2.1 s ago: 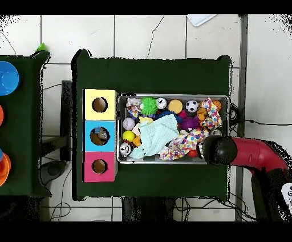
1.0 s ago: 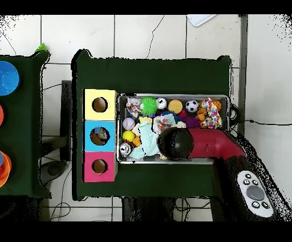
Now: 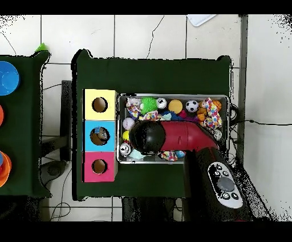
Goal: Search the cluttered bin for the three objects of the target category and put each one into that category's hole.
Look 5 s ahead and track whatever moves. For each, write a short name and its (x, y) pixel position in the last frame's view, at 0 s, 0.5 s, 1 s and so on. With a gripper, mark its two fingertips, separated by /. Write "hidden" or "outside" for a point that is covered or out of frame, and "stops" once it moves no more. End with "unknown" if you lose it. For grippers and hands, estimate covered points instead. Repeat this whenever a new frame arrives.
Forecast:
gripper: (147, 135)/(147, 135) (153, 132)/(153, 132) (155, 132)/(164, 129) (159, 129)/(169, 126) (172, 120)/(182, 118) (193, 109)/(203, 107) (206, 101)/(217, 99) (211, 100)/(221, 98) (211, 100)/(221, 97) (210, 97)/(219, 94) (207, 96)/(217, 93)

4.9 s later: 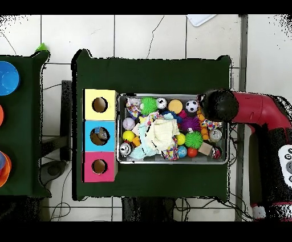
polka-dot cloth: (212, 115) (212, 115) (212, 115) (212, 115) (212, 115) (212, 115) (212, 116) (212, 118) (212, 121) (211, 125) (204, 128)
gripper: (208, 96)/(217, 93) (204, 98)/(214, 95) (205, 99)/(214, 96) (210, 101)/(219, 98) (214, 105)/(223, 101) (212, 107)/(221, 104) (211, 110)/(219, 107) (212, 119)/(220, 116) (216, 122)/(217, 122) (214, 127)/(214, 127) (208, 129)/(208, 129)

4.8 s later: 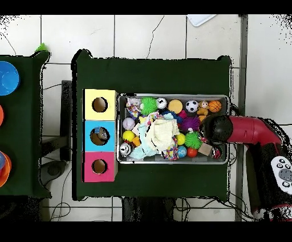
polka-dot cloth: (209, 128) (196, 129) hidden (184, 130) (185, 131) (186, 134) (186, 137) (185, 139) stops
gripper: (211, 128)/(211, 128) (201, 127)/(201, 127) (184, 124)/(184, 124) (183, 126)/(183, 126) (189, 130)/(189, 130) (196, 129)/(196, 129) (191, 132)/(200, 131) (191, 138)/(200, 137) (194, 141)/(202, 140) (195, 139)/(204, 138) (199, 129)/(209, 128)

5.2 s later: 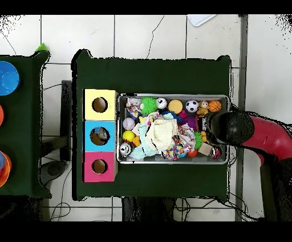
gripper: (203, 121)/(212, 120) (210, 108)/(220, 107) (215, 97)/(226, 97) (216, 93)/(226, 92) (213, 95)/(223, 94) (208, 98)/(218, 97) (207, 99)/(216, 98) (206, 99)/(216, 97) (206, 96)/(216, 95) (205, 96)/(214, 95) (202, 98)/(210, 97)

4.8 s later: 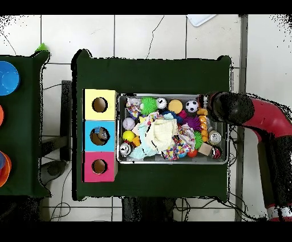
gripper: (203, 97)/(212, 96) (201, 99)/(210, 98) (204, 102)/(212, 101) (203, 103)/(212, 102) (202, 103)/(211, 102) (202, 102)/(210, 101) (203, 101)/(211, 100) (205, 103)/(213, 101) (206, 104)/(214, 102) (206, 106)/(214, 104) (205, 109)/(213, 106)

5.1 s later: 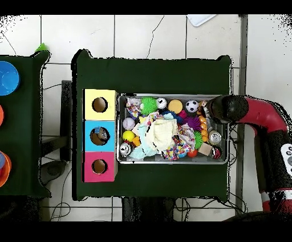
orange toy in clear wrapping: (204, 129) (204, 131) (204, 132) (204, 132) (204, 134) (205, 135) (206, 135) (207, 134) (204, 133) stops
gripper: (204, 110)/(212, 107) (206, 116)/(213, 113) (207, 117)/(214, 114) (207, 117)/(214, 114) (206, 118)/(213, 115) (206, 120)/(213, 117) (209, 121)/(216, 118) (212, 121)/(220, 118) (214, 122)/(222, 119) (212, 124)/(220, 121) (210, 129)/(218, 126)

